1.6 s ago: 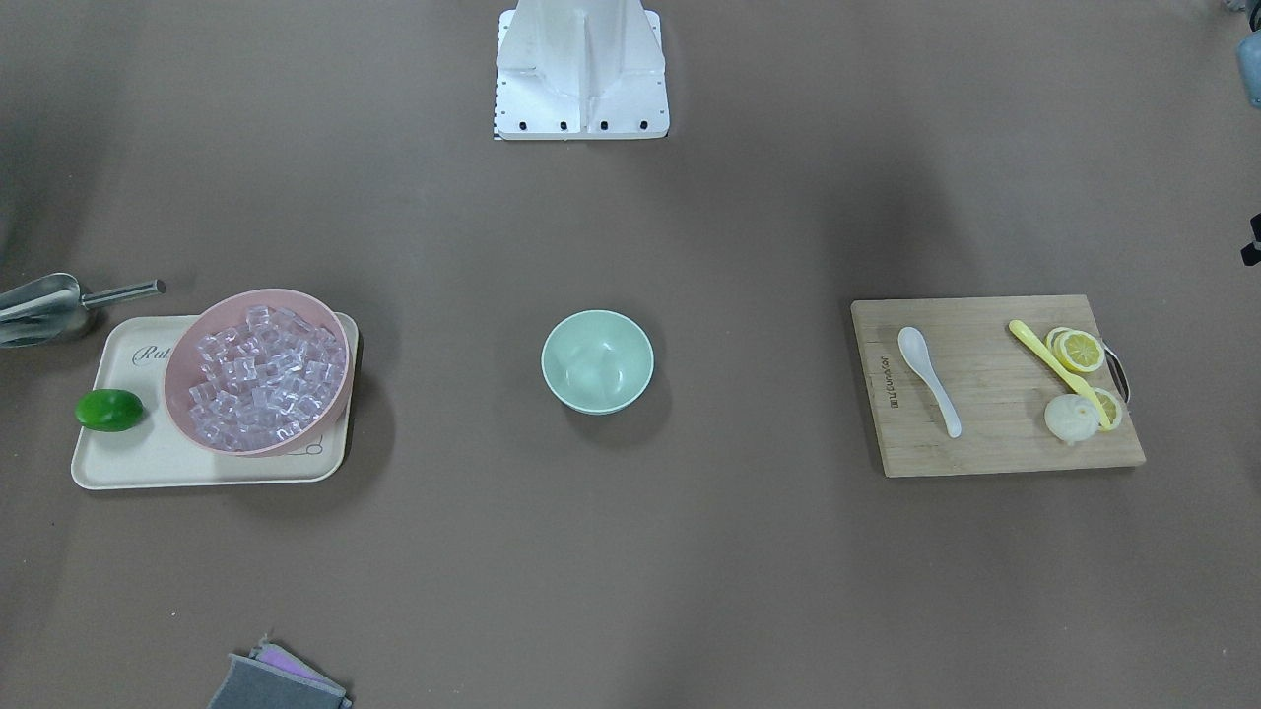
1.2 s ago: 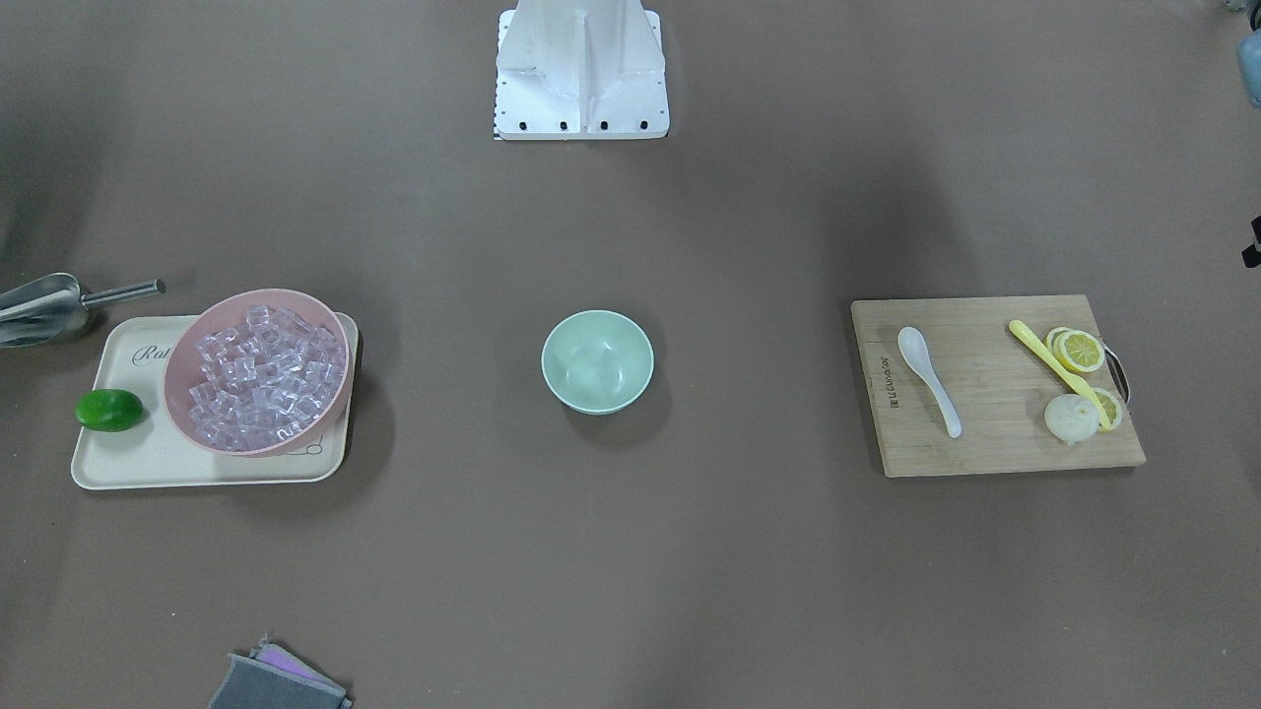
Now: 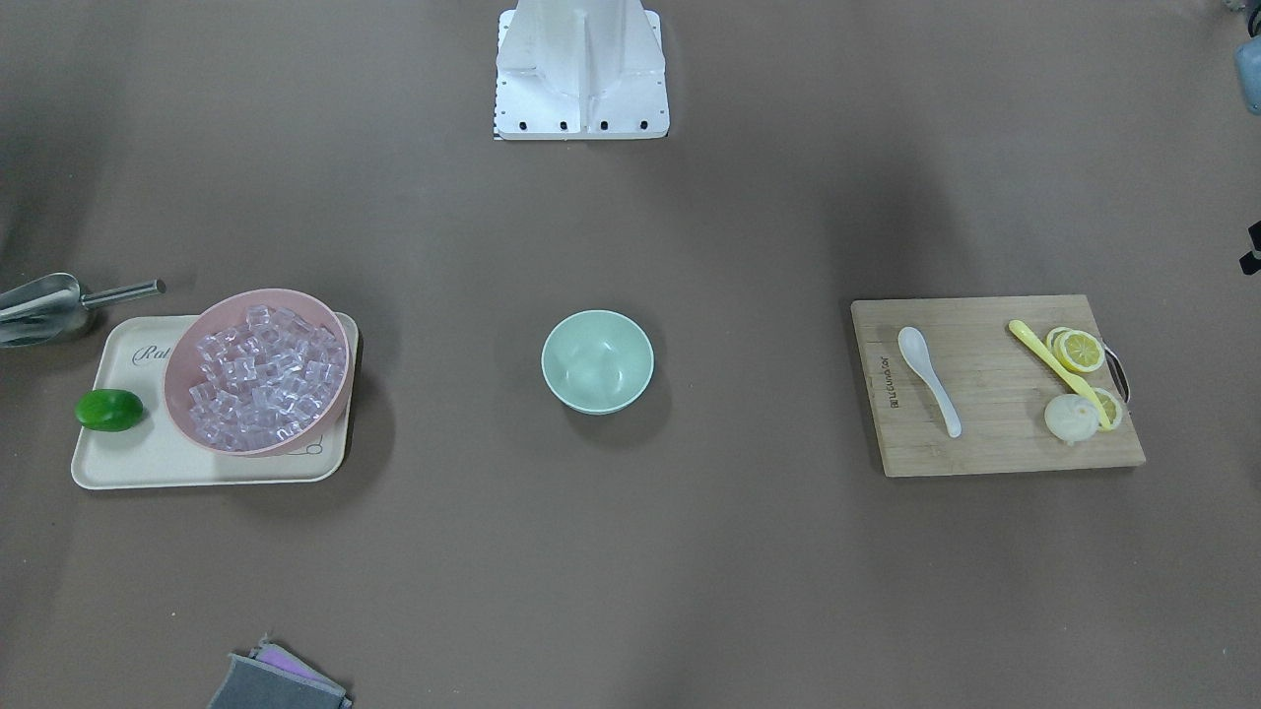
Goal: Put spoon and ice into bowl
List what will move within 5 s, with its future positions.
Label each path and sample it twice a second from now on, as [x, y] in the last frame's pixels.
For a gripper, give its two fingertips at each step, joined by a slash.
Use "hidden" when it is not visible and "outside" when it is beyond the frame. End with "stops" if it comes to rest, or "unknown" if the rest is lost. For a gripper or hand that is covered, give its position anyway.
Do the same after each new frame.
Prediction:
robot's left gripper: outside/[1247, 269] outside/[1246, 273] outside/[1245, 272] outside/[1245, 271] outside/[1245, 271] outside/[1237, 273] [1259, 299]/[1187, 285] [1123, 325]/[1057, 323] [1015, 347]/[958, 353] [968, 373]/[911, 382] [952, 383]/[909, 390]

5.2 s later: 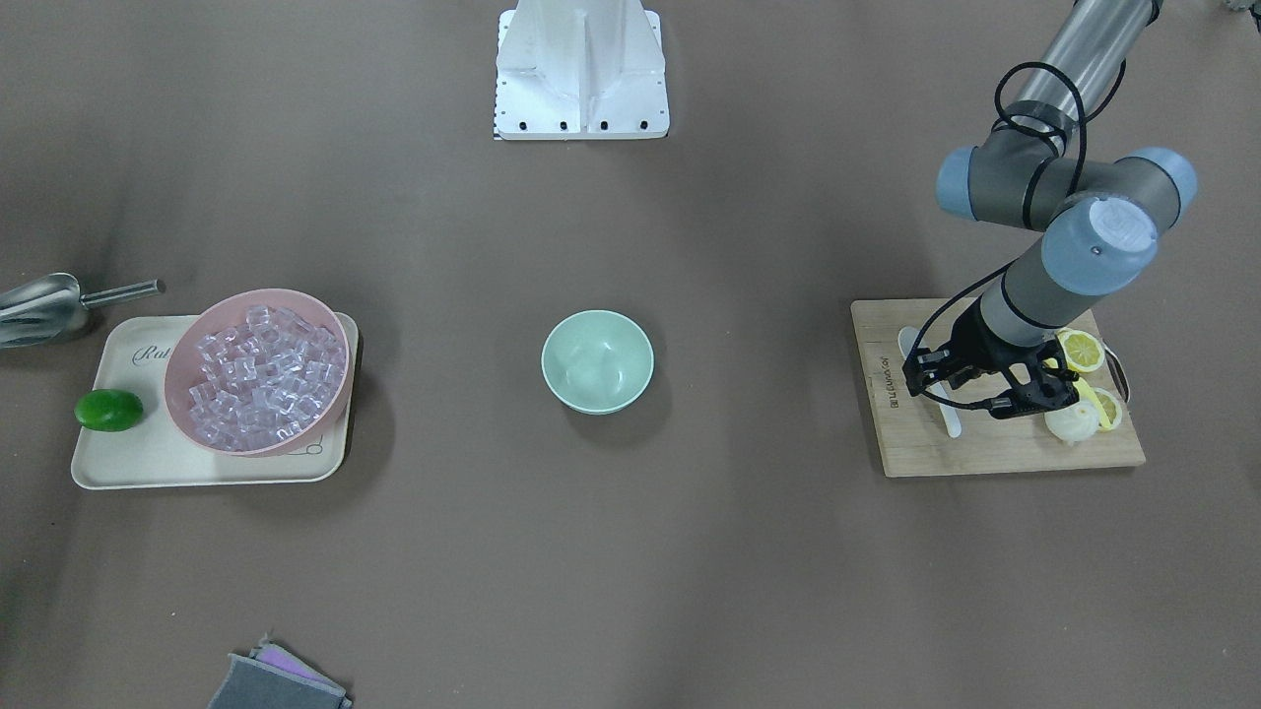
white ceramic spoon: [928, 378] [890, 373] [852, 368] [736, 358] [618, 347] [608, 369] [603, 386] stops
robot's left gripper: [950, 384]/[910, 390] [933, 387]/[921, 389] [866, 380]/[853, 381] [686, 341]/[672, 340] [621, 341]/[607, 340] [609, 370]/[596, 368] [626, 381]/[592, 376] [661, 387]/[588, 379] stops
robot's right gripper: outside outside [26, 353]/outside [99, 349]/[14, 372] [171, 344]/[88, 369] [208, 345]/[126, 369] [229, 341]/[150, 366] [257, 339]/[186, 359] [260, 349]/[213, 360] [261, 353]/[225, 360] [260, 354]/[224, 361]

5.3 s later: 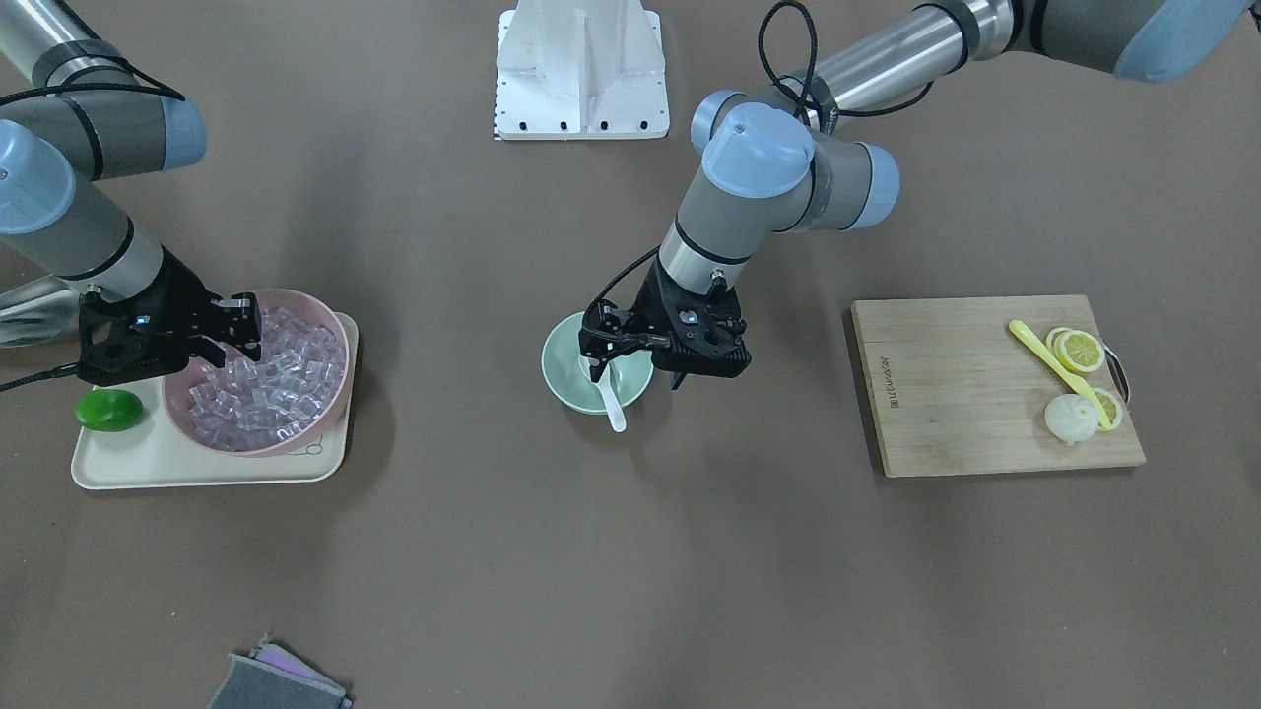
clear ice cube: [242, 368] [242, 368] [297, 362] [361, 354] [426, 347] [496, 351] [567, 356] [611, 358] stops
robot's left gripper: [668, 386]/[596, 378] [669, 386]/[597, 378] [672, 386]/[601, 377] [713, 365]/[643, 353] [809, 363]/[741, 350] [850, 367]/[782, 352] [845, 366]/[776, 351] [884, 372]/[815, 359] [1043, 366]/[974, 351] [1208, 325]/[1135, 311] [1234, 304]/[1161, 292]
robot's right gripper: [260, 356]/[226, 362] [259, 357]/[233, 362] [268, 357]/[249, 361] [313, 354]/[294, 359] [432, 341]/[413, 345] [579, 332]/[561, 334] [626, 325]/[586, 330] [519, 349]/[443, 357] [260, 399]/[174, 414] [3, 379]/outside outside

